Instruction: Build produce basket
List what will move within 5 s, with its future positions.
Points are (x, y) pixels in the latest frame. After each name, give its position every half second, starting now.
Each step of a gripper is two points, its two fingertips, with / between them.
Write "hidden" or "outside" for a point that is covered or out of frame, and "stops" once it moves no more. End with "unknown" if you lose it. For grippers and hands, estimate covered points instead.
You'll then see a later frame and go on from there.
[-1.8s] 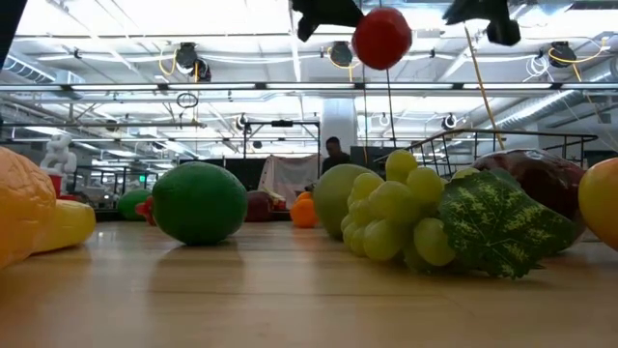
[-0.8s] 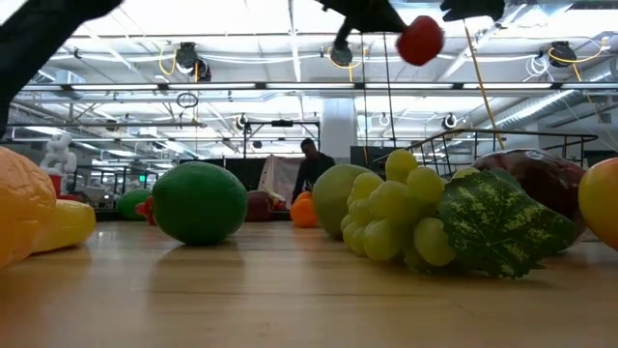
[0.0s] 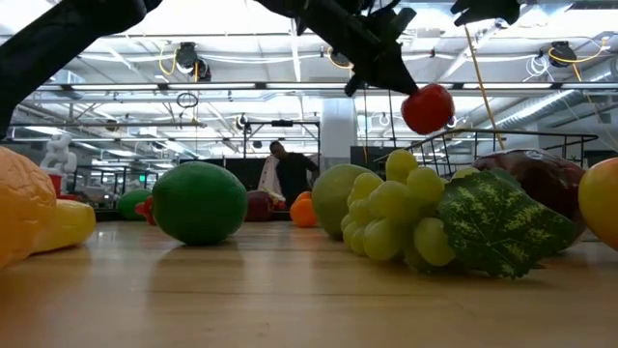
bright red apple: (428, 108) (452, 132) (454, 141) hidden hidden hidden hidden hidden hidden hidden hidden
robot's left gripper: (414, 87)/(414, 87) (435, 115)/(436, 115) (432, 124)/(434, 122) (427, 123)/(440, 111) (392, 73)/(399, 64) (296, 60)/(296, 59) (223, 65)/(223, 64) (215, 67)/(216, 64) (210, 53)/(210, 50) (228, 10)/(229, 6) (254, 12)/(255, 7)
robot's right gripper: (451, 13)/(455, 25) (449, 15)/(454, 27) (449, 15)/(453, 27) (460, 13)/(463, 25) (470, 15)/(475, 29) (458, 11)/(468, 30) (404, 17)/(415, 37) outside outside/(527, 17) outside/(517, 64) outside/(527, 125)

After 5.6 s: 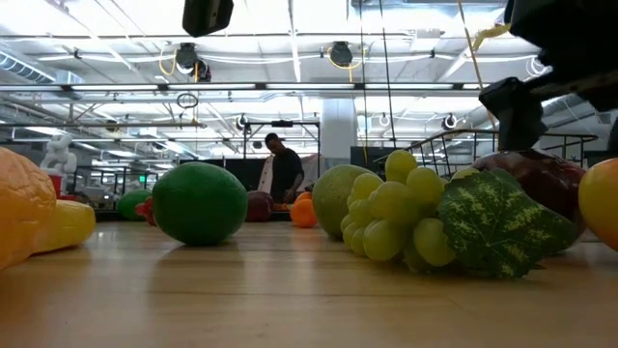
dark red apple: (525, 201) (518, 202) (501, 159) (476, 87) (451, 14) hidden hidden hidden hidden hidden hidden
robot's left gripper: outside outside outside outside (280, 22)/(282, 18) (275, 29)/(277, 26) (284, 23)/(285, 21) (275, 15)/(275, 13) (276, 19)/(277, 17) (276, 22)/(277, 20) (276, 28)/(278, 26)
robot's right gripper: (596, 148)/(496, 164) (575, 182)/(486, 187) (555, 208)/(470, 210) (525, 169)/(462, 193) outside/(425, 51) outside outside outside outside outside outside

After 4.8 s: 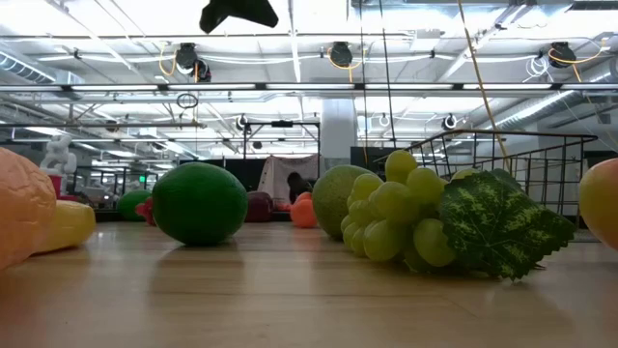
dark red apple: hidden hidden hidden hidden hidden hidden hidden (423, 26) (459, 82) (467, 142) (464, 149)
robot's left gripper: (276, 26)/(278, 24) (276, 29)/(278, 27) (276, 29)/(278, 27) (276, 29)/(278, 27) (277, 26)/(278, 24) (266, 36)/(267, 34) (258, 36)/(258, 34) (257, 48)/(257, 46) (256, 61)/(257, 59) (257, 69)/(258, 67) (264, 59)/(265, 58)
robot's right gripper: outside outside outside outside outside outside outside outside (455, 79)/(491, 98) (445, 137)/(484, 161) (447, 133)/(480, 160)

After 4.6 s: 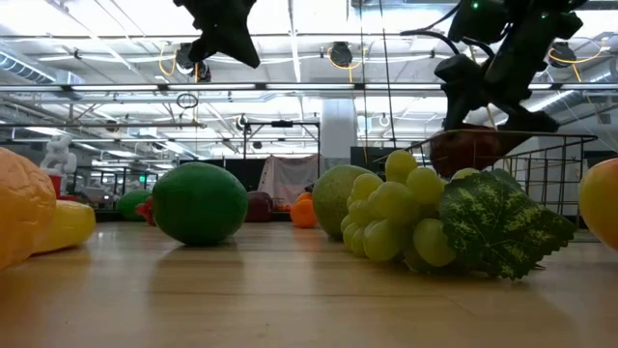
dark red apple: (465, 152) (463, 148) (458, 142) hidden hidden hidden hidden hidden hidden hidden hidden
robot's left gripper: (257, 66)/(259, 65) (261, 63)/(263, 62) (266, 69)/(267, 67) (257, 81)/(258, 80) (251, 85)/(252, 85) (253, 97)/(254, 96) (258, 107)/(265, 99) (262, 106)/(278, 94) (257, 116)/(276, 107) (266, 157)/(283, 149) (263, 172)/(274, 169)
robot's right gripper: (445, 138)/(483, 162) (447, 131)/(481, 161) (434, 115)/(477, 148) (419, 89)/(461, 126) (397, 50)/(418, 90) (398, 52)/(419, 91) (396, 49)/(418, 90) (394, 33)/(413, 81) (395, 20)/(412, 73) (395, 29)/(413, 80) (398, 35)/(417, 86)

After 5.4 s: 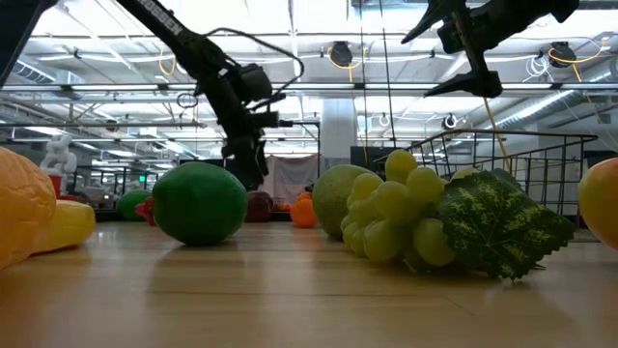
dark red apple: (255, 207) (254, 207) (250, 207) (254, 201) (262, 176) hidden hidden hidden hidden hidden hidden
robot's left gripper: (267, 174)/(263, 182) (264, 191)/(259, 203) (263, 204)/(258, 215) (268, 200)/(265, 213) (274, 159)/(280, 167) (280, 83)/(295, 72) (298, 1)/outside outside outside outside outside
robot's right gripper: (402, 44)/(424, 93) (402, 44)/(424, 93) (401, 43)/(423, 92) (401, 43)/(423, 92) (402, 43)/(422, 92) (402, 46)/(421, 93) (393, 35)/(410, 82) outside outside outside outside

